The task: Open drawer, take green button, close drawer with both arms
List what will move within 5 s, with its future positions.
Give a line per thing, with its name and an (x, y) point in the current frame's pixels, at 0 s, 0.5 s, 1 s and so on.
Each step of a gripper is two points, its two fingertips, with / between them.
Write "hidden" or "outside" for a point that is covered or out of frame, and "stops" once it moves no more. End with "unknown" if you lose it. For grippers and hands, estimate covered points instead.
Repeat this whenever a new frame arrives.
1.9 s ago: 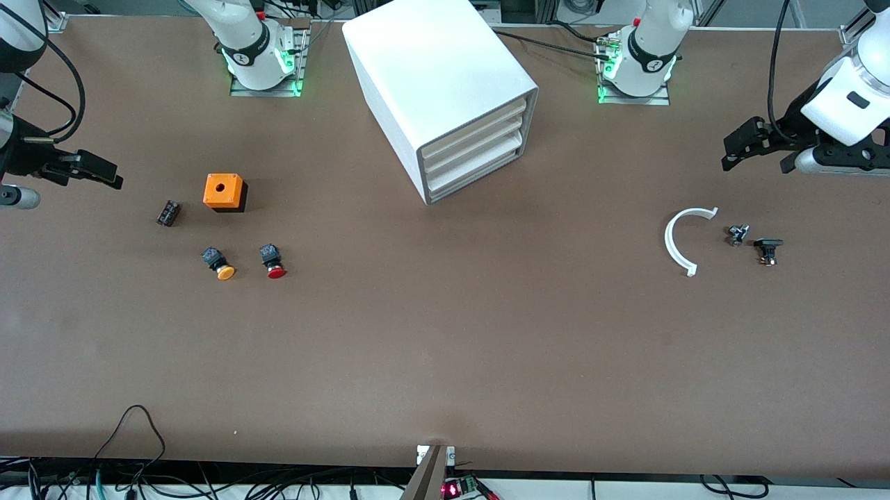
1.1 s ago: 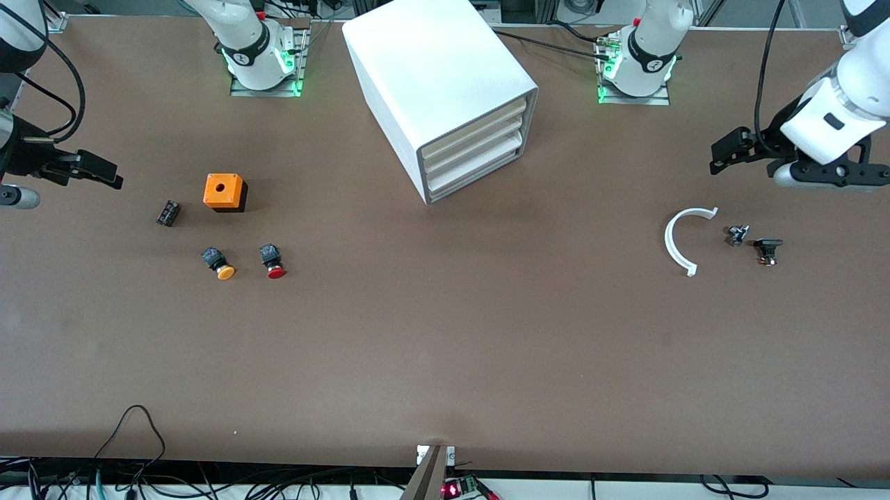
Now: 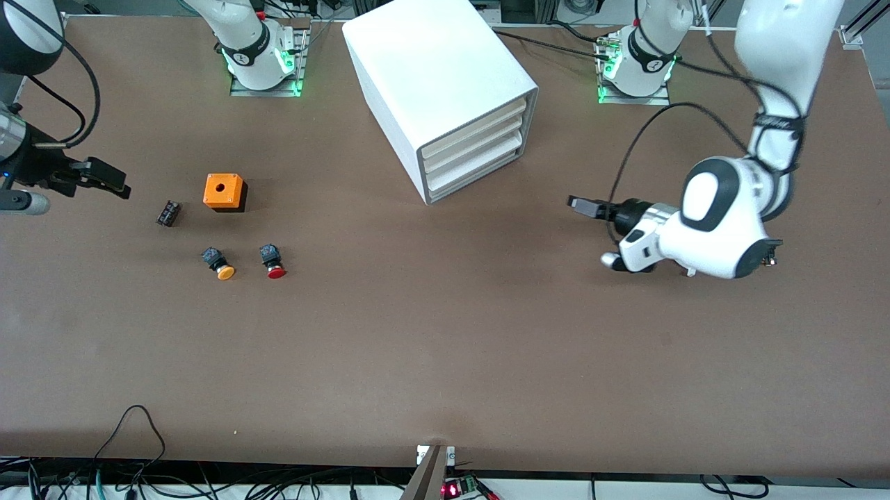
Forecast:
white drawer: (453, 131) (453, 131) (453, 131) (461, 139) (486, 173) (493, 186) stops
robot's left gripper: (568, 199)/(596, 204) (507, 179)/(526, 189) (483, 149)/(502, 160) (480, 147)/(489, 153) (519, 195)/(522, 197) (534, 224)/(548, 232) (599, 241)/(627, 260) (694, 173)/(739, 201) (716, 151)/(772, 168) (720, 154)/(776, 170) (723, 157)/(779, 172)
robot's right gripper: (75, 193)/(126, 195) (131, 232)/(180, 229) (164, 243)/(211, 237) (212, 244)/(258, 232) (287, 252)/(329, 234) (364, 251)/(401, 226) (444, 232)/(470, 201) (469, 213)/(485, 178) (472, 214)/(483, 178) (477, 212)/(488, 177) (482, 218)/(492, 185)

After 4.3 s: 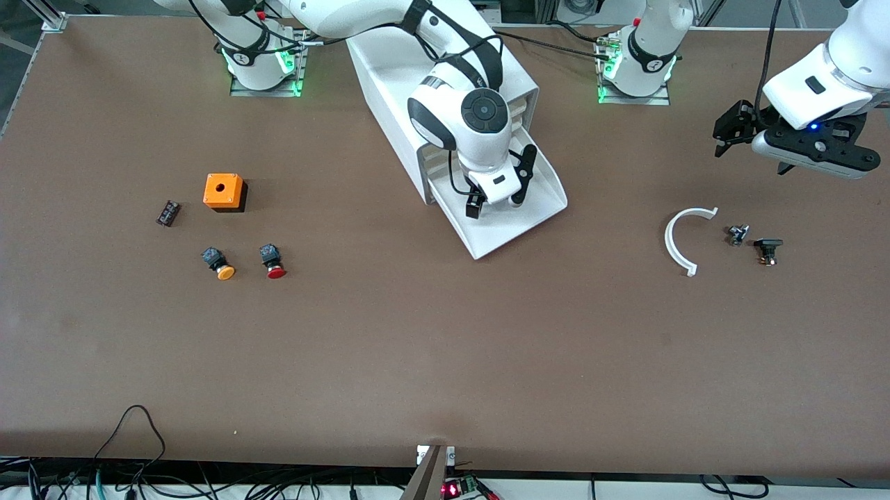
white drawer: (494, 187) (494, 187) (494, 187) (494, 187) (494, 187) (494, 187) (494, 187) (492, 185) (490, 180) (487, 175) (464, 143)
green button: hidden hidden hidden hidden (516, 187) (452, 246) hidden hidden hidden (320, 269) (320, 269)
robot's left gripper: (718, 153)/(775, 169) (720, 156)/(777, 171) (723, 158)/(780, 172) (723, 158)/(779, 172) (720, 158)/(777, 171) (714, 161)/(769, 174) (656, 206)/(704, 214) (565, 252)/(603, 252) (535, 255)/(568, 250) (515, 230)/(547, 224) (497, 186)/(532, 185)
robot's right gripper: (475, 211)/(486, 176) (481, 217)/(491, 183) (482, 219)/(490, 191) (484, 214)/(487, 202) (508, 195)/(514, 183) (440, 255)/(452, 244) (365, 286)/(380, 280) (299, 279)/(313, 278) (312, 268)/(324, 268) (299, 266)/(332, 271) (278, 257)/(318, 267)

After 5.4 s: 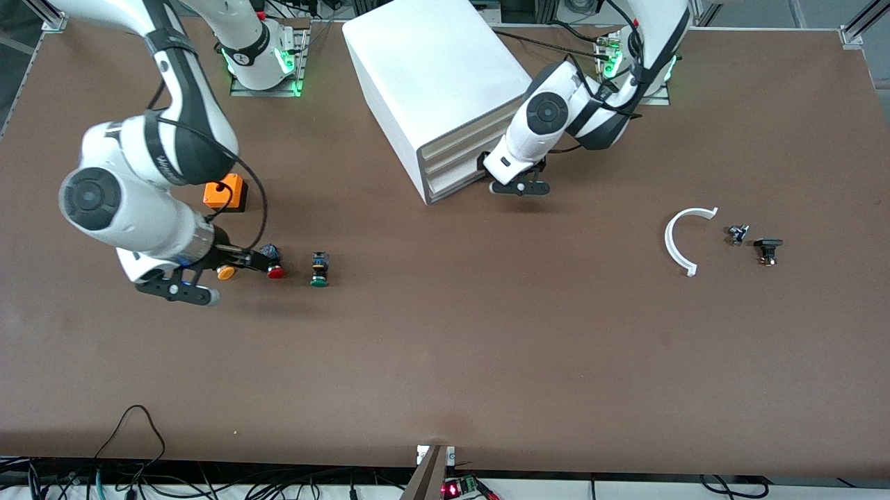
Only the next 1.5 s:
robot's left gripper: (486, 170)/(521, 171) (490, 176)/(525, 176) (575, 223)/(615, 219) (703, 173)/(754, 184)
robot's right gripper: (220, 258)/(262, 268) (148, 244)/(196, 254) (58, 221)/(116, 227) (37, 201)/(93, 206)

